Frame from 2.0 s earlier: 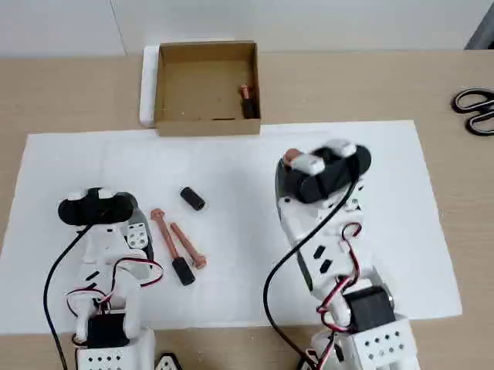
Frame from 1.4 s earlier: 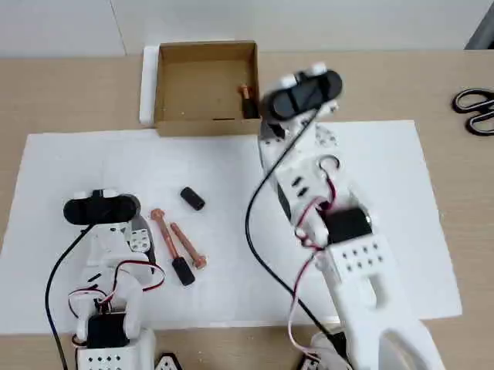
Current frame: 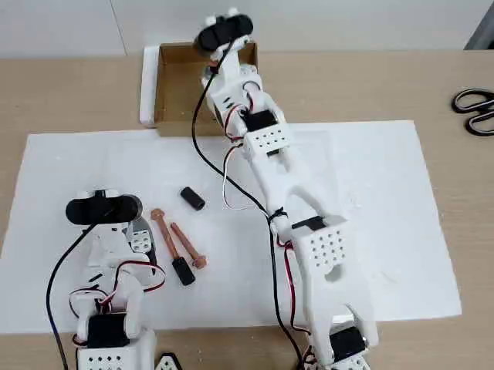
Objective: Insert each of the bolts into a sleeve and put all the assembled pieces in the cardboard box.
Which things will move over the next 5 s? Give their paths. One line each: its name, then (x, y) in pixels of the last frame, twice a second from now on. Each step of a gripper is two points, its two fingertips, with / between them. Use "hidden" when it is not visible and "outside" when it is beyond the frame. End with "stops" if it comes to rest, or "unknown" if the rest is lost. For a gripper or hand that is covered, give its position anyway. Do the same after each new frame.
copper bolt with black sleeve: (218, 76) hidden hidden hidden hidden hidden hidden (232, 96) stops
left gripper: (123, 197)/(128, 196) (123, 197)/(128, 196) (123, 197)/(128, 196) (123, 197)/(128, 196) (123, 197)/(128, 196) (123, 197)/(128, 196) (123, 197)/(128, 196) (123, 197)/(128, 196) (115, 198)/(120, 197) (101, 200)/(106, 199) (87, 202)/(93, 200)
right gripper: (208, 72)/(224, 68) (214, 80)/(229, 75) (219, 87)/(235, 81) (218, 92)/(239, 86) (218, 94)/(241, 88) (210, 113)/(233, 106) (208, 130)/(231, 121) (207, 145)/(231, 135) (204, 158)/(228, 147) (199, 168)/(223, 157) (194, 179)/(217, 167)

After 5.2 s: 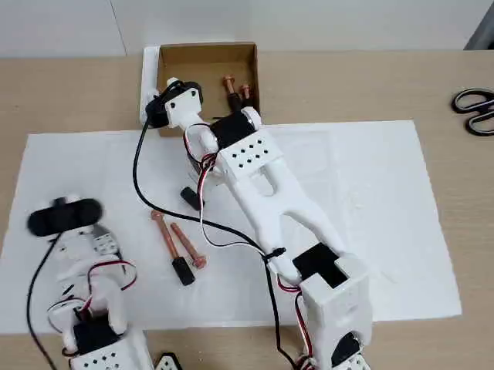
left gripper: (82, 203)/(87, 201) (66, 207)/(71, 205) (66, 207)/(71, 205) (66, 207)/(71, 205) (66, 207)/(71, 205) (66, 207)/(71, 205) (66, 207)/(71, 205) (66, 207)/(71, 205) (66, 207)/(71, 205) (66, 207)/(71, 205) (66, 213)/(71, 211)
right gripper: (192, 183)/(215, 171) (183, 197)/(205, 183) (181, 200)/(202, 187) (181, 202)/(201, 189) (183, 204)/(200, 192) (185, 203)/(198, 193) (186, 202)/(198, 193) (198, 177)/(211, 168) (234, 182)/(249, 173) (270, 186)/(286, 178) (284, 184)/(302, 177)

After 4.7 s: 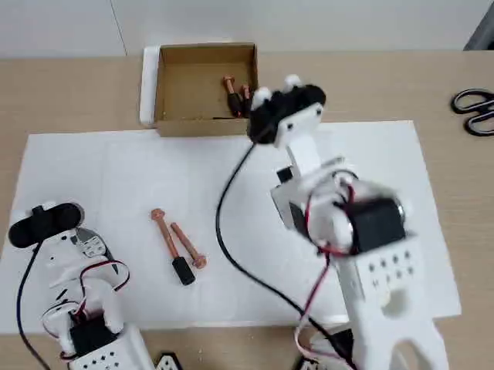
black sleeve: hidden hidden (296, 173) (298, 178) (299, 181) (300, 178) (301, 169) (296, 167) (291, 166) (286, 164) (286, 164)
left gripper: (66, 207)/(71, 205) (66, 217)/(71, 215) (72, 225)/(77, 223) (98, 218)/(104, 217) (122, 218)/(129, 217) (142, 222)/(154, 219) (153, 228)/(175, 221) (153, 234)/(180, 226) (154, 240)/(184, 231) (153, 243)/(187, 232) (148, 232)/(182, 220)
right gripper: (284, 188)/(301, 180) (285, 181)/(302, 174) (286, 176)/(305, 169) (288, 178)/(307, 172) (289, 181)/(308, 174) (290, 178)/(309, 171) (291, 169)/(312, 162) (286, 167)/(306, 160) (280, 166)/(301, 159) (276, 165)/(296, 157) (276, 165)/(296, 157)

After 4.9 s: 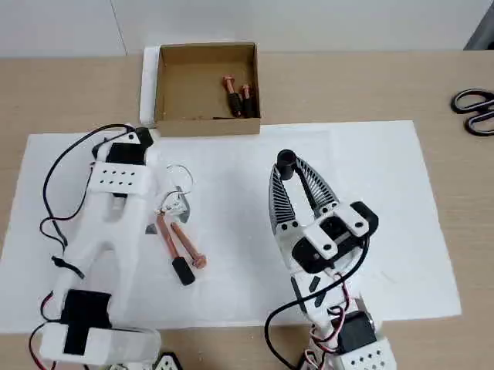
long copper bolt: (165, 234) (165, 234) (165, 234) (165, 234) (166, 234) (158, 230) (157, 222) (154, 210) (160, 209) (174, 205) (158, 156)
left gripper: (150, 234)/(184, 221) (140, 228)/(174, 216) (144, 234)/(177, 222) (145, 231)/(178, 220) (150, 240)/(177, 230) (147, 228)/(158, 221) (145, 219)/(157, 212) (144, 206)/(155, 199) (149, 203)/(161, 197) (164, 194)/(175, 190) (149, 142)/(164, 141)

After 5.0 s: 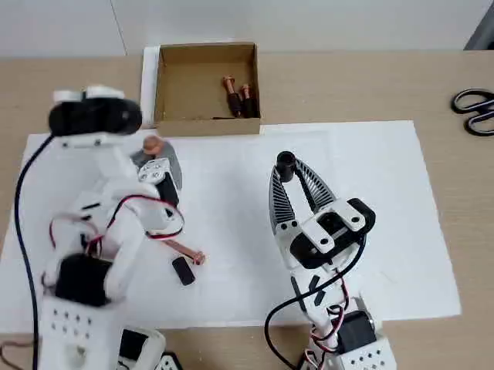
black sleeve: (286, 166) (270, 170) (258, 174) (249, 179) (247, 183) (248, 181) (250, 179) hidden hidden hidden (250, 178)
long copper bolt: (158, 156) (164, 160) (179, 158) (209, 148) (232, 146) (235, 146) (240, 142) (226, 168) (229, 169) (231, 172) (237, 184)
left gripper: (149, 142)/(164, 141) (154, 133)/(168, 132) (173, 123)/(186, 123) (213, 110)/(225, 112) (241, 110)/(250, 114) (244, 111)/(252, 115) (251, 106)/(259, 109) (254, 113)/(260, 116) (255, 119)/(262, 123) (255, 129)/(262, 130) (256, 145)/(295, 163)
right gripper: (275, 167)/(296, 159) (259, 172)/(280, 162) (246, 177)/(267, 165) (238, 182)/(259, 170) (235, 187)/(255, 174) (236, 183)/(257, 170) (239, 180)/(260, 167) stops

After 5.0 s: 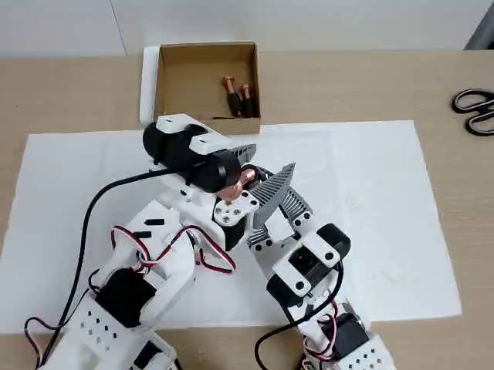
black sleeve: (250, 178) hidden hidden (249, 181) (251, 182) (259, 182) (269, 178) (274, 177) (282, 176) (324, 159) (298, 131)
long copper bolt: (237, 184) hidden hidden (248, 178) (249, 178) (258, 178) (268, 174) (273, 172) (281, 171) (326, 151) (299, 122)
left gripper: (256, 145)/(295, 163) (270, 113)/(313, 131) (248, 106)/(291, 125) (196, 111)/(225, 123) (155, 136)/(162, 137) (129, 167)/(135, 167) (140, 189)/(146, 189) (141, 196)/(146, 196) stops
right gripper: (240, 180)/(261, 168) (239, 181)/(260, 169) (237, 182)/(258, 169) (237, 183)/(258, 170) (239, 183)/(259, 170) (247, 181)/(267, 170) (257, 176)/(278, 165) (262, 175)/(283, 164) (270, 173)/(291, 163) (312, 155)/(336, 150) (285, 130)/(308, 125)

